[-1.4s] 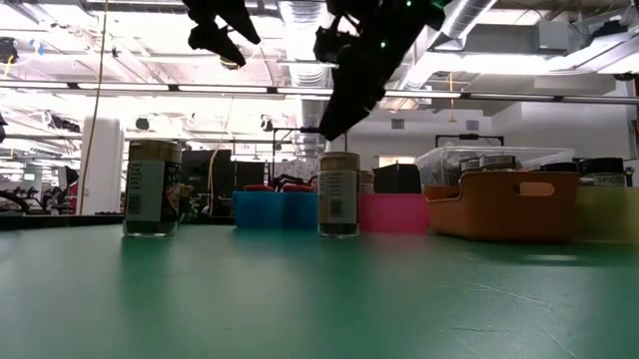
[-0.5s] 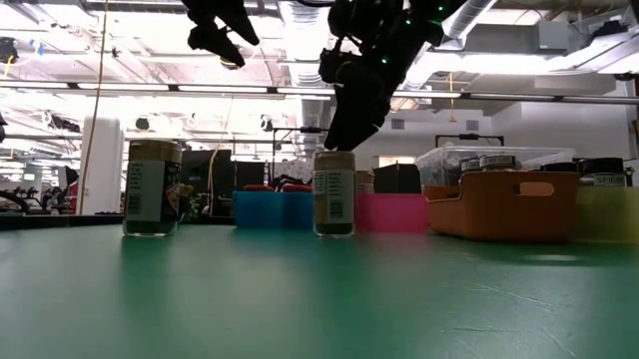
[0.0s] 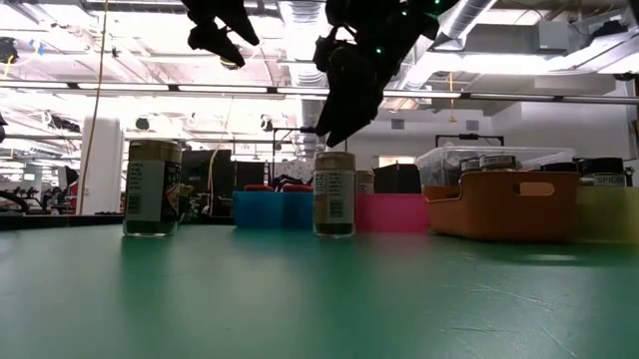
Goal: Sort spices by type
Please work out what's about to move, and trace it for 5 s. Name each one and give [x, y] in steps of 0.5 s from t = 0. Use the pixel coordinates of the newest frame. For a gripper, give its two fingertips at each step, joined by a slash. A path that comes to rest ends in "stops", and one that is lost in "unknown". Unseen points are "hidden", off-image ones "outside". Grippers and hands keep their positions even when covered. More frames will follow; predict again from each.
slim spice jar with tan lid and pale label: [334, 193] [344, 187] [354, 180] [364, 180] [374, 187] [384, 194] [383, 198] stops
spice jar with tan lid and dark picture label: [152, 188] [152, 188] [152, 188] [152, 188] [152, 188] [152, 188] [152, 188] [152, 188] [152, 188] [162, 186] [186, 181]
robot's left gripper: [245, 65]/[257, 46] [242, 66]/[254, 49] [236, 70]/[247, 54] [241, 67]/[250, 51] [241, 67]/[250, 50] [244, 64]/[255, 47] [231, 73]/[241, 55] [169, 122]/[172, 100] [159, 145]/[152, 128] [163, 171]/[151, 156] [182, 183]/[173, 173]
robot's right gripper: [319, 135]/[330, 147] [319, 169]/[331, 177] [322, 185]/[330, 189] [363, 147]/[376, 153] [375, 150]/[394, 154] [369, 183]/[388, 182] [368, 186]/[388, 186] [380, 119]/[401, 126] [395, 75]/[417, 92] [388, 70]/[414, 90] [389, 63]/[415, 87]

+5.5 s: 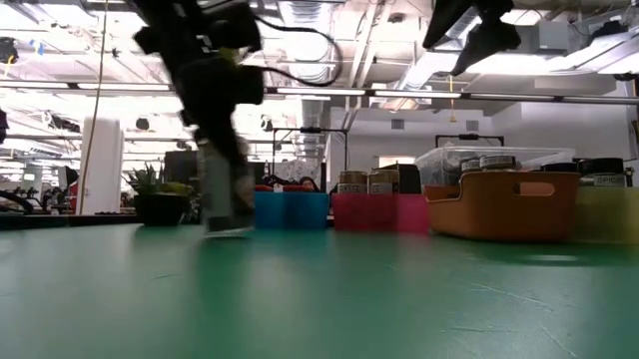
spice jar with tan lid and dark picture label: [226, 185] [312, 188] [353, 193] stops
robot's left gripper: [235, 179]/[235, 164] [327, 169]/[334, 157] [357, 184]/[366, 175] [352, 187]/[363, 175] [353, 180]/[365, 165] [354, 161]/[365, 147] [330, 131]/[337, 115] [308, 75]/[317, 54] [271, 64]/[288, 42] [263, 37]/[280, 14] [258, 42]/[274, 20]
robot's right gripper: [424, 48]/[453, 76] [456, 65]/[490, 85] [467, 55]/[502, 77] [466, 52]/[502, 73] [460, 48]/[496, 71] [462, 49]/[496, 71] [473, 50]/[496, 77] [439, 79]/[453, 107] [379, 101]/[385, 119] [336, 129]/[342, 138] [344, 143]/[345, 150]

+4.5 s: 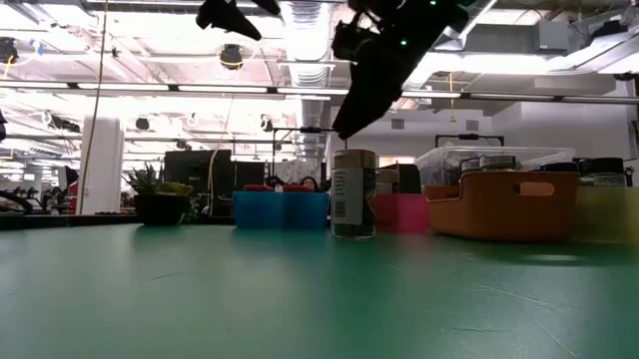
spice jar with tan lid and dark picture label: [353, 193] [353, 193] [353, 193] [368, 179] [392, 154] [406, 156] [401, 179] [394, 199] stops
robot's left gripper: [263, 37]/[280, 14] [258, 42]/[274, 20] [257, 42]/[274, 20] [250, 27]/outside [247, 42]/[261, 12] [256, 43]/[271, 12] [256, 40]/[271, 6] [255, 33]/outside [237, 3]/outside [189, 51]/[198, 20] [171, 51]/[177, 21]
robot's right gripper: [336, 129]/[342, 138] [344, 143]/[345, 150] [352, 184]/[348, 185] [341, 167]/[347, 172] [374, 136]/[391, 144] [388, 145]/[408, 146] [382, 176]/[402, 172] [382, 165]/[404, 162] [389, 92]/[407, 113] [433, 61]/[446, 92] [497, 43]/[505, 79]

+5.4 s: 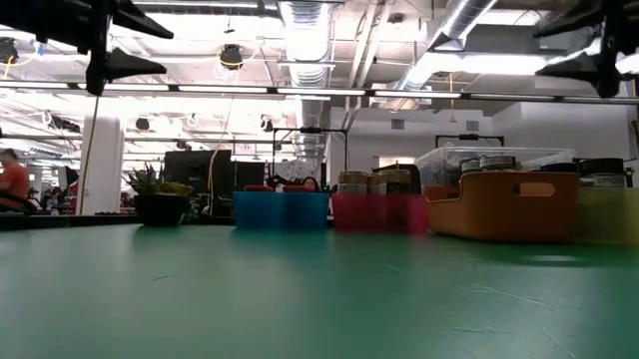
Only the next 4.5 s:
robot's left gripper: [169, 68]/[176, 39] [173, 86]/[178, 55] [174, 117]/[181, 88] [166, 141]/[175, 117] [151, 165]/[159, 153] stops
robot's right gripper: [530, 34]/[532, 71] [511, 59]/[514, 98] [507, 36]/[499, 78] [499, 65]/[495, 96] [497, 87]/[495, 115] stops

